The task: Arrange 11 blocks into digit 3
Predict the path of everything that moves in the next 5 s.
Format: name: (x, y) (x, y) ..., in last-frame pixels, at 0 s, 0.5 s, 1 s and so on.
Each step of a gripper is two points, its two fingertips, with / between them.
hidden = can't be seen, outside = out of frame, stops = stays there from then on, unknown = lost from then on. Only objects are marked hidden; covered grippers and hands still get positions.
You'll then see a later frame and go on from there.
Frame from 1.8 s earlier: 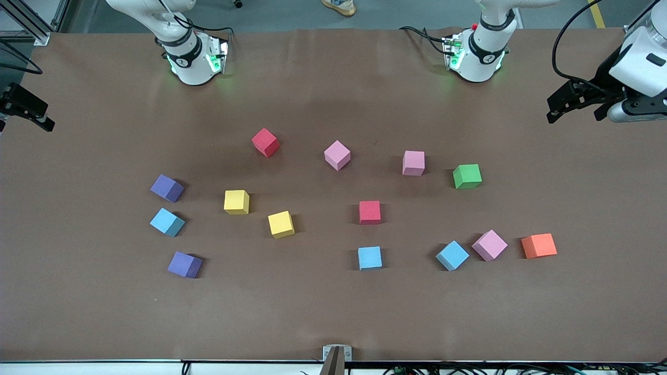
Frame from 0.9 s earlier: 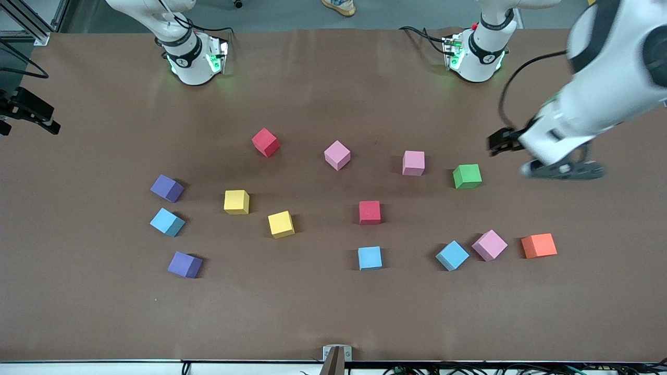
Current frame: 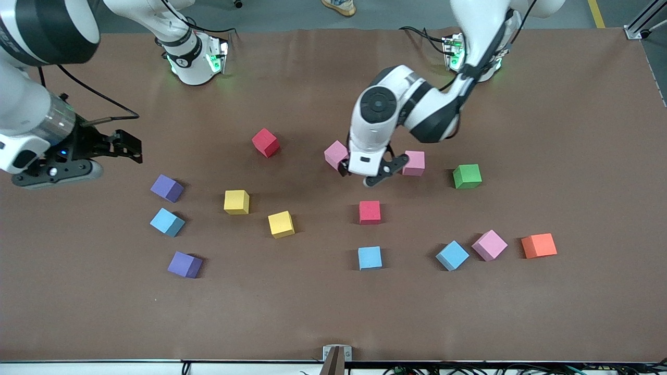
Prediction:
red block: (266, 143) (266, 143) (266, 143) (266, 143) (266, 143) (266, 143) (266, 144) (269, 147) (275, 148) (282, 148) (287, 149)
robot's left gripper: (349, 173)/(374, 157) (334, 168)/(352, 149) (331, 167)/(349, 149) (333, 166)/(350, 148) (330, 163)/(342, 155) (334, 158)/(349, 157) (333, 156)/(348, 156) (331, 151)/(345, 152) (329, 149)/(343, 150) (324, 149)/(348, 150) (321, 150)/(346, 150)
robot's right gripper: (100, 167)/(140, 160) (165, 159)/(201, 161) (199, 153)/(229, 161) (235, 134)/(260, 146) (249, 132)/(272, 143) (253, 136)/(274, 147) (256, 139)/(273, 148) (260, 141)/(273, 149) (270, 142)/(277, 156) (280, 139)/(282, 154) (285, 139)/(286, 154)

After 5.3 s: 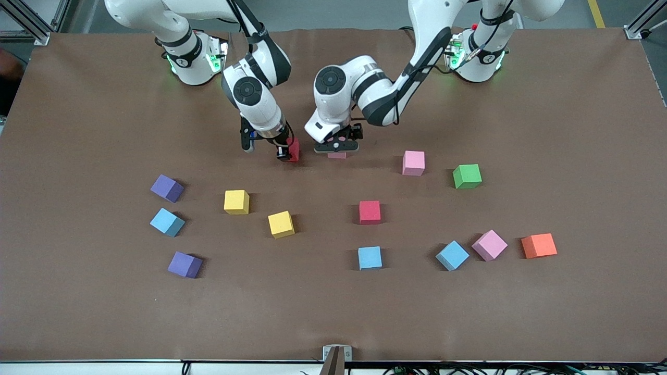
red block: (290, 150) (301, 150) (312, 148) (317, 147) stops
pink block: (414, 162) (414, 162) (414, 162) (414, 162) (414, 162) (414, 162) (407, 161) (392, 157) (382, 154) (372, 151) (364, 150)
robot's left gripper: (325, 142)/(352, 141) (341, 151)/(371, 149) (399, 171)/(430, 171) (414, 174)/(443, 175) (404, 170)/(432, 170) (402, 165)/(428, 165) (401, 165)/(417, 163) (384, 160)/(396, 152) (381, 160)/(388, 147) (372, 160)/(374, 145) (365, 159)/(363, 144)
robot's right gripper: (287, 142)/(288, 157) (300, 142)/(301, 157) (311, 139)/(311, 154) (315, 140)/(315, 155) (316, 140)/(316, 155) (317, 140)/(317, 155) (317, 140)/(317, 155) (316, 135)/(317, 158) (316, 133)/(316, 157) (308, 130)/(310, 156) (265, 147)/(280, 171)

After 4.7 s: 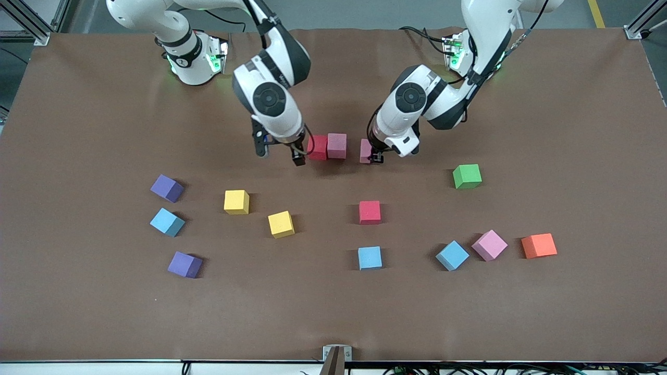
pink block: (370, 151) (361, 150) (358, 149) (357, 148) (355, 148) stops
yellow block: (237, 202) (237, 202) (237, 202) (237, 202) (237, 202) (238, 202) (249, 198) (273, 188) (294, 186) (302, 187) (308, 182)
robot's left gripper: (370, 159)/(370, 145) (362, 157)/(361, 143) (359, 156)/(357, 142) (358, 156)/(357, 142) (357, 155)/(355, 141) (356, 155)/(355, 141) (355, 156)/(354, 142) (353, 156)/(353, 142) (351, 157)/(351, 142) (351, 161)/(351, 137) (351, 159)/(352, 134)
robot's right gripper: (295, 132)/(300, 158) (248, 158)/(270, 176) (215, 193)/(244, 194) (219, 207)/(247, 205) (218, 208)/(245, 204) (228, 207)/(247, 204) (237, 201)/(254, 198) (265, 190)/(282, 187) (284, 190)/(301, 188) (294, 191)/(311, 189) (299, 182)/(316, 182)

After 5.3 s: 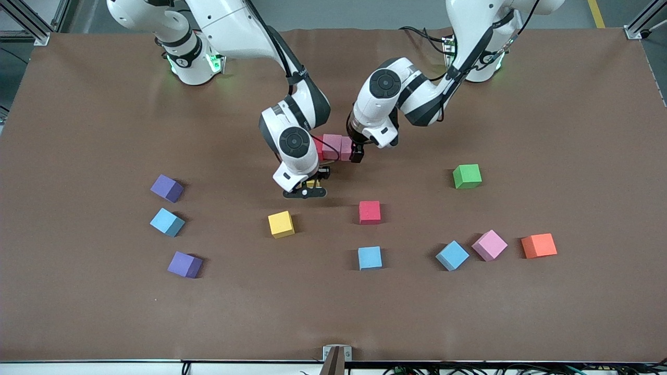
robot's left gripper: (352, 159)/(352, 134) (370, 183)/(369, 156) (400, 217)/(403, 187) (417, 234)/(428, 206) (420, 238)/(442, 216) (444, 243)/(474, 232) (436, 241)/(468, 237) (408, 234)/(439, 233) (386, 225)/(415, 218) (356, 210)/(385, 204) (352, 208)/(379, 202)
robot's right gripper: (301, 179)/(318, 179) (303, 175)/(319, 174) (304, 170)/(320, 169) (305, 169)/(321, 168) (305, 169)/(321, 168) (305, 169)/(321, 168) (300, 168)/(324, 166) (302, 169)/(329, 166) (281, 164)/(311, 162) (240, 199)/(270, 192) (229, 226)/(258, 215)

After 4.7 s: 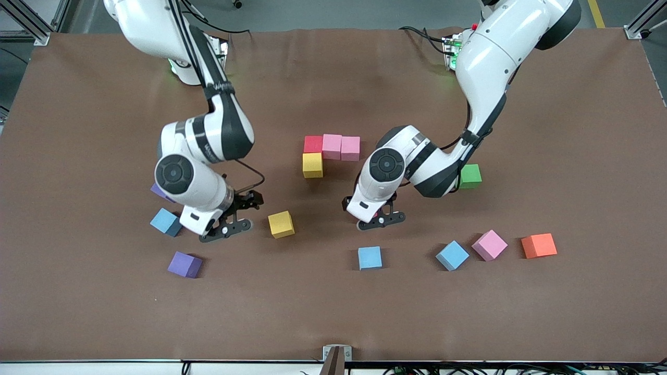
yellow block: (281, 224) (281, 224) (281, 224) (281, 224) (281, 224) (281, 224) (281, 224) (282, 224) (286, 222) (303, 209) (310, 193)
red block: (369, 213) (369, 213) (369, 213) (369, 213) (372, 218) (384, 234) (423, 248) (423, 246) (423, 243) (429, 230) (431, 215)
robot's left gripper: (352, 209)/(380, 203) (355, 210)/(382, 205) (357, 211)/(383, 207) (356, 214)/(377, 211) (360, 219)/(375, 216) (377, 234)/(393, 228) (416, 250)/(431, 241) (416, 246)/(431, 238) (415, 243)/(431, 235) (423, 233)/(440, 224) (423, 212)/(440, 204)
robot's right gripper: (226, 217)/(255, 208) (245, 228)/(273, 217) (260, 232)/(287, 220) (264, 233)/(290, 220) (266, 234)/(291, 221) (265, 235)/(291, 222) (266, 235)/(292, 222) (269, 232)/(294, 221) (276, 228)/(292, 223) (297, 211)/(314, 209) (299, 197)/(316, 195)

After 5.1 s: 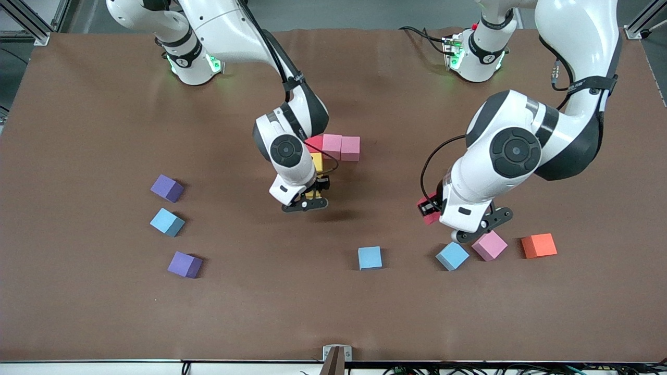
red block: (430, 210) (436, 210) (438, 208) (441, 210) (444, 211) (443, 212) (444, 221) (443, 220) (455, 222) stops
robot's left gripper: (426, 211)/(443, 203) (433, 212)/(449, 203) (433, 209)/(450, 201) (436, 211)/(453, 202) (439, 211)/(456, 204) (437, 211)/(455, 205) (438, 222)/(456, 216) (432, 218)/(450, 213) (445, 222)/(462, 216) stops

